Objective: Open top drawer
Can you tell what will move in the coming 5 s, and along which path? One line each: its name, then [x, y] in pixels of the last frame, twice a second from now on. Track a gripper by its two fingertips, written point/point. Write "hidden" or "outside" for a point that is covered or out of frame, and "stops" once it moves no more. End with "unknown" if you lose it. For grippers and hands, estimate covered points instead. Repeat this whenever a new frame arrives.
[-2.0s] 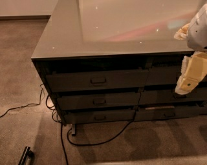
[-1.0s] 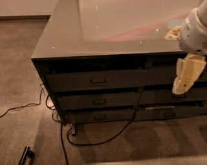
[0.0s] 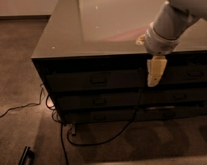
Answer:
robot gripper: [136, 43]/[151, 85] [139, 43]/[153, 85] [133, 46]/[145, 86] [124, 51]/[135, 89] [115, 57]/[127, 92] [115, 59]/[125, 94] [114, 66]/[123, 100] [111, 68]/[119, 101] [105, 67]/[113, 98] [105, 68]/[113, 99] [105, 70]/[113, 99]

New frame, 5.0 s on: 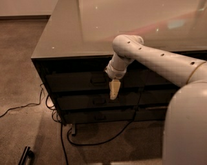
grey drawer with metal handle: [97, 77] [97, 77] [97, 77] [97, 77] [97, 79] [97, 82] [97, 84] [97, 84] [97, 84] [97, 85] [98, 86]
green chip bag: [96, 61] [96, 61] [96, 61] [96, 61] [97, 63] [97, 66] [97, 68] [97, 69] [97, 69] [97, 69] [97, 71]
robot gripper: [105, 70]/[113, 99] [108, 69]/[114, 97] [109, 69]/[115, 97] [109, 71]/[113, 92] [110, 76]/[112, 84] [110, 79]/[112, 84] [109, 76]/[112, 86] [110, 73]/[115, 92] [111, 70]/[118, 99] [114, 76]/[121, 104] [115, 82]/[120, 105]

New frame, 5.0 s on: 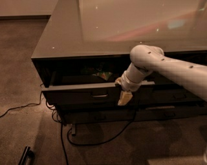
grey drawer with metal handle: [98, 86] [98, 91] [98, 96] [98, 94] [98, 94] [98, 94] [98, 94] [98, 94] [98, 94] [99, 96] [99, 98]
green chip bag: [97, 71] [98, 77] [98, 81] [98, 79] [98, 79] [98, 79] [98, 79] [98, 79] [98, 79] [98, 81] [99, 83]
robot gripper: [115, 82]/[120, 105] [117, 92]/[120, 101] [119, 98]/[122, 104] [118, 96]/[121, 101] [118, 90]/[123, 106] [118, 83]/[126, 112] [118, 82]/[127, 113] [121, 87]/[130, 118] [123, 94]/[131, 122] [126, 106]/[130, 117] [128, 112]/[130, 114]

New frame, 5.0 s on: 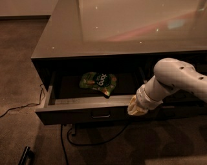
grey drawer with metal handle: [99, 98] [99, 99] [99, 99] [99, 99] [99, 99] [99, 99] [99, 99] [99, 100] [99, 101] [99, 102] [99, 104]
green chip bag: [99, 83] [99, 83] [99, 83] [99, 83] [99, 83] [99, 83] [99, 83] [99, 85] [99, 86] [99, 87] [99, 90]
robot gripper: [128, 112]/[130, 114] [128, 111]/[129, 114] [126, 108]/[128, 111] [122, 95]/[126, 112] [121, 94]/[125, 105] [122, 96]/[124, 99] [121, 97]/[123, 99] [119, 99]/[122, 102] [118, 102]/[122, 104] [118, 105]/[123, 107] [122, 108]/[125, 110]

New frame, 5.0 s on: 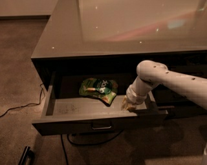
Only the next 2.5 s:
grey drawer with metal handle: [99, 104] [100, 106] [100, 107] [100, 109] [100, 109] [101, 115]
green chip bag: [99, 90] [99, 92] [99, 92] [99, 95] [99, 95] [100, 103]
robot gripper: [122, 108]/[125, 110] [122, 110]/[125, 113] [124, 112]/[126, 114] [124, 113]/[127, 116] [124, 113]/[126, 115] [123, 99]/[132, 127]

